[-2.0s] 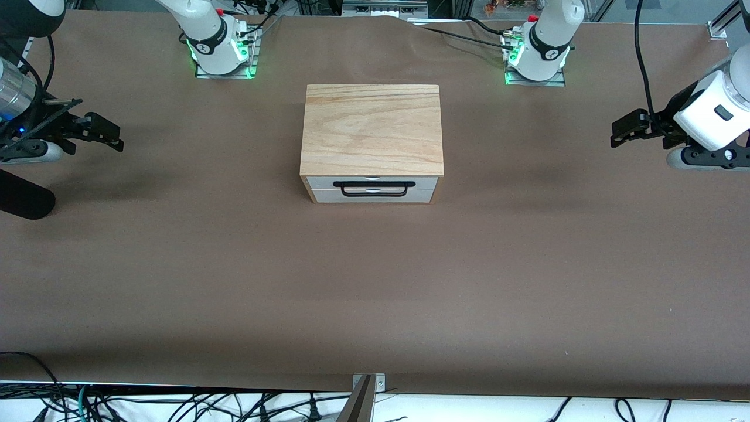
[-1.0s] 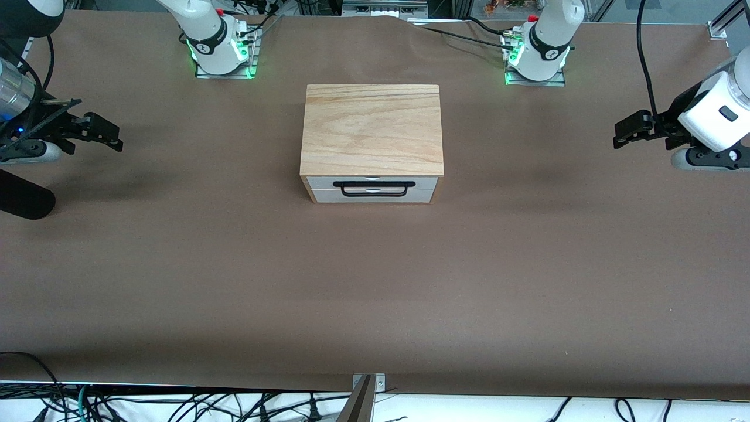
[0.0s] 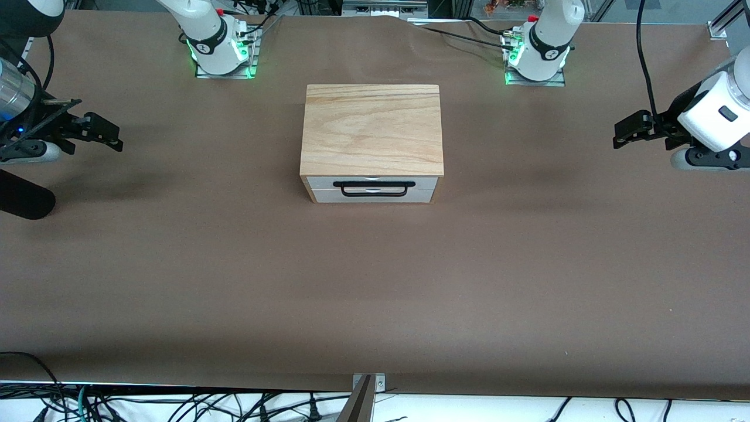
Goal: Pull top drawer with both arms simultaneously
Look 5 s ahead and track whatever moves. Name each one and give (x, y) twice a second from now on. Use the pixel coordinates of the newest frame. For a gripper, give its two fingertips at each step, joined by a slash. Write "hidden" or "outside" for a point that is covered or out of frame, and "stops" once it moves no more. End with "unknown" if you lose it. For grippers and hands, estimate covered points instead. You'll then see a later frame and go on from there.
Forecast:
robot's left gripper: (616, 143)/(663, 145) (614, 144)/(661, 145) (595, 152)/(640, 155) (520, 188)/(554, 192) (458, 213)/(480, 221) (432, 218)/(442, 231) (414, 204)/(417, 219) (400, 188)/(401, 203) (396, 190)/(396, 197) (393, 187)/(392, 192) (392, 188)/(392, 191)
robot's right gripper: (75, 150)/(118, 148) (78, 151)/(121, 148) (142, 164)/(176, 157) (209, 175)/(229, 167) (278, 198)/(285, 188) (325, 199)/(329, 188) (342, 192)/(345, 184) (344, 190)/(346, 185) (348, 193)/(349, 188) stops

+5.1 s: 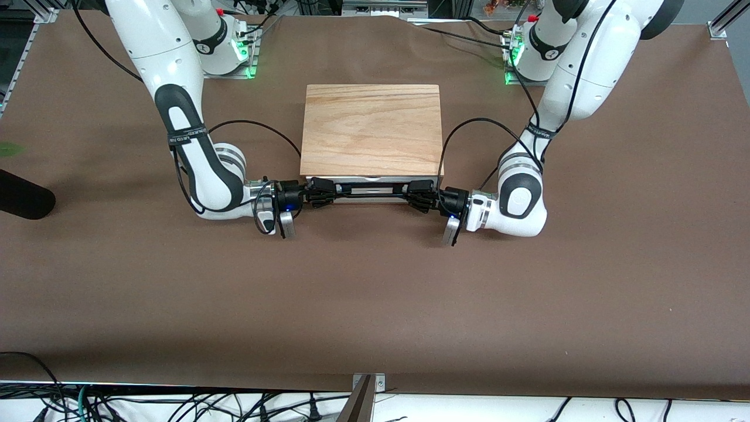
wooden drawer with white front and black handle: (373, 142) (373, 150) (373, 169) (373, 185) (373, 199) (372, 208) (372, 212) stops
robot's left gripper: (392, 188)/(392, 191) (393, 196)/(393, 199) (394, 217)/(394, 219) (395, 233)/(395, 235) (394, 247)/(395, 250) (392, 256)/(393, 258) (396, 261)/(397, 264) (407, 267)/(411, 276) (416, 264)/(424, 274) (461, 249)/(474, 264) (518, 245)/(543, 266)
robot's right gripper: (350, 192)/(350, 189) (350, 200)/(351, 197) (351, 221)/(351, 218) (351, 237)/(351, 235) (349, 251)/(350, 249) (347, 259)/(348, 257) (340, 268)/(344, 261) (337, 269)/(342, 258) (319, 264)/(328, 251) (258, 257)/(276, 241) (179, 226)/(211, 207)

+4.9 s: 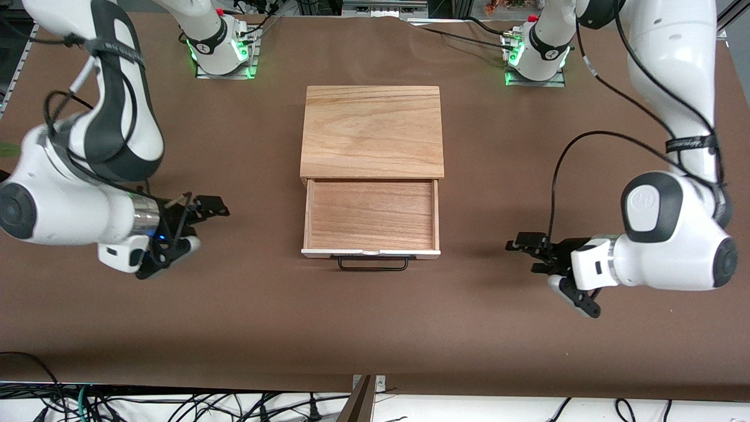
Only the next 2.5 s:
robot's left gripper: (509, 245)/(533, 266) (580, 242)/(617, 266) (645, 213)/(696, 236) (644, 176)/(695, 185) (626, 162)/(674, 164) (622, 161)/(668, 164)
robot's right gripper: (192, 230)/(222, 211) (112, 187)/(154, 170) (81, 155)/(125, 150) (62, 138)/(108, 137) (68, 139)/(111, 139) (68, 140)/(112, 140)

